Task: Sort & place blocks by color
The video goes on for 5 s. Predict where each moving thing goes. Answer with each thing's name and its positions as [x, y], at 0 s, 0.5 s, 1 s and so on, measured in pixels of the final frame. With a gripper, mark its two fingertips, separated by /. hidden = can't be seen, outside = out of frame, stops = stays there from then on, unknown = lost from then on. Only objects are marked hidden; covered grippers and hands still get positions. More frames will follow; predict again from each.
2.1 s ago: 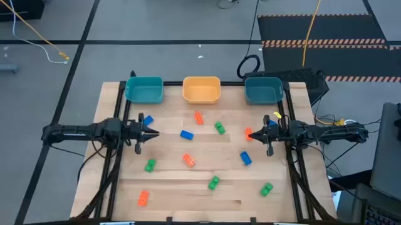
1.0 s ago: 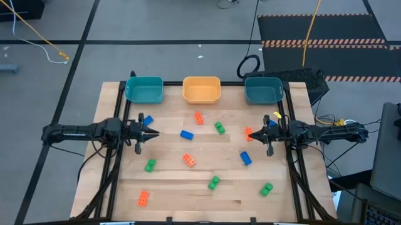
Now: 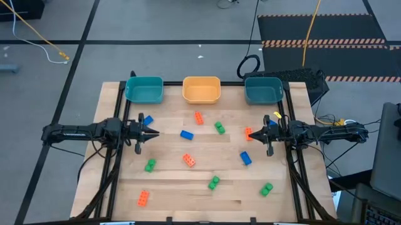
robot's left gripper: [160, 133]/[159, 136] [160, 133]/[159, 136] [158, 129]/[158, 132] [158, 124]/[158, 126] [158, 115]/[162, 123] [145, 117]/[152, 125] [139, 117]/[149, 124] [143, 119]/[152, 126] [145, 121]/[152, 128] [148, 121]/[152, 124] [149, 92]/[153, 94]
robot's right gripper: [249, 137]/[249, 137] [249, 137]/[249, 137] [249, 135]/[249, 135] [249, 135]/[249, 135] [251, 134]/[251, 134] [251, 133]/[251, 133] [252, 122]/[253, 118] stops

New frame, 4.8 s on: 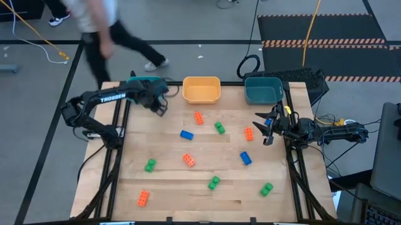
robot's left gripper: [150, 103]/[154, 106] [147, 88]/[152, 89] [145, 86]/[158, 90] [147, 86]/[160, 90] [177, 75]/[185, 78] [198, 109]/[201, 119] [180, 112]/[186, 122] [187, 104]/[193, 114] [191, 105]/[196, 114] stops
robot's right gripper: [252, 123]/[255, 115] [253, 123]/[255, 115] [252, 123]/[254, 116] [251, 125]/[253, 118] [250, 134]/[250, 127] [250, 131]/[250, 124] [242, 122]/[245, 116] [243, 123]/[248, 118] [249, 130]/[255, 126] [246, 134]/[254, 129] [247, 136]/[254, 131]

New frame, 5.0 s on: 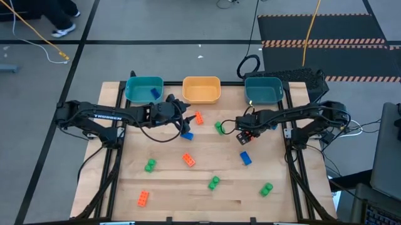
orange block: [249, 134] hidden [217, 92] [213, 89] stops
robot's left gripper: [191, 105]/[196, 115] [191, 104]/[197, 114] [194, 100]/[200, 111] [193, 103]/[198, 113] [193, 103]/[198, 114] [192, 104]/[197, 114] [192, 104]/[197, 114] [184, 107]/[189, 117] [181, 112]/[185, 122] [181, 112]/[185, 122] [184, 110]/[188, 120]
robot's right gripper: [247, 136]/[254, 131] [246, 136]/[250, 132] [220, 108]/[223, 104] [209, 91]/[212, 87] [209, 90]/[212, 86] [208, 89]/[213, 83] [212, 111]/[215, 103] [216, 123]/[221, 116] [219, 127]/[224, 121] [215, 132]/[222, 124] [220, 133]/[226, 126]

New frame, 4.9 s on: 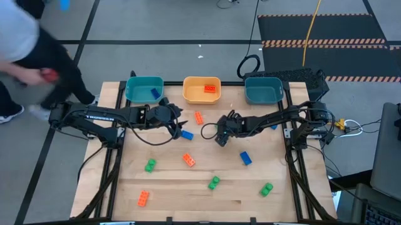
green block: [220, 128] [221, 125] [221, 125] [226, 113] [230, 101] hidden hidden hidden hidden [256, 96] [256, 96]
robot's right gripper: [218, 133]/[224, 126] [221, 132]/[225, 128] [221, 132]/[224, 128] [220, 130]/[223, 126] [226, 111]/[229, 108] [246, 95]/[250, 92] [258, 93]/[262, 91] [258, 97]/[265, 94] [255, 93]/[264, 89] [247, 108]/[253, 102] [245, 146]/[244, 136]

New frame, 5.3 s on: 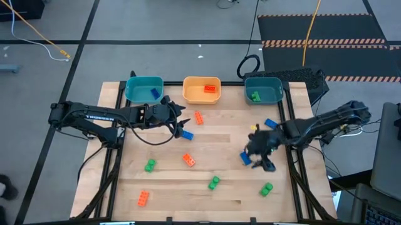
green block: [267, 189] [267, 189] [267, 189] [266, 189] [264, 187] [252, 150] [243, 115] [253, 89] [262, 88] stops
robot's left gripper: [186, 108]/[190, 118] [186, 112]/[191, 122] [187, 117]/[192, 127] [186, 116]/[191, 126] [186, 114]/[191, 124] [187, 114]/[192, 124] [188, 113]/[193, 124] [188, 117]/[193, 128] [187, 116]/[192, 126] [189, 122]/[194, 132] [189, 123]/[195, 133]
robot's right gripper: [252, 168]/[248, 158] [269, 189]/[262, 180] [271, 195]/[264, 185] [268, 191]/[262, 182] [267, 189]/[264, 184] [251, 157]/[250, 151] [243, 117]/[245, 112] [254, 93]/[257, 89] [263, 89]/[267, 86] [261, 89]/[267, 84] [260, 90]/[269, 84]

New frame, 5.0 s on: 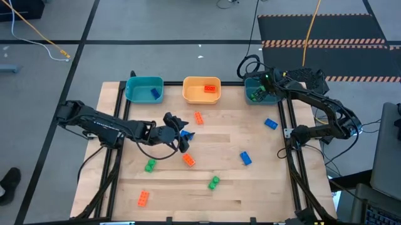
robot's left gripper: [189, 123]/[195, 133] [189, 123]/[194, 133] [189, 122]/[194, 132] [189, 122]/[194, 132] [189, 122]/[194, 132] [181, 127]/[185, 137] [184, 126]/[187, 136] [185, 126]/[186, 137] [185, 130]/[184, 140] [181, 132]/[181, 137] [162, 104]/[165, 108]
robot's right gripper: [260, 90]/[269, 84] [255, 92]/[263, 86] [253, 106]/[260, 99] [263, 117]/[269, 109] [260, 125]/[266, 117] [244, 126]/[247, 117] [228, 123]/[230, 113] [227, 124]/[228, 113] [227, 124]/[229, 113] [229, 124]/[230, 113] [231, 124]/[232, 112]

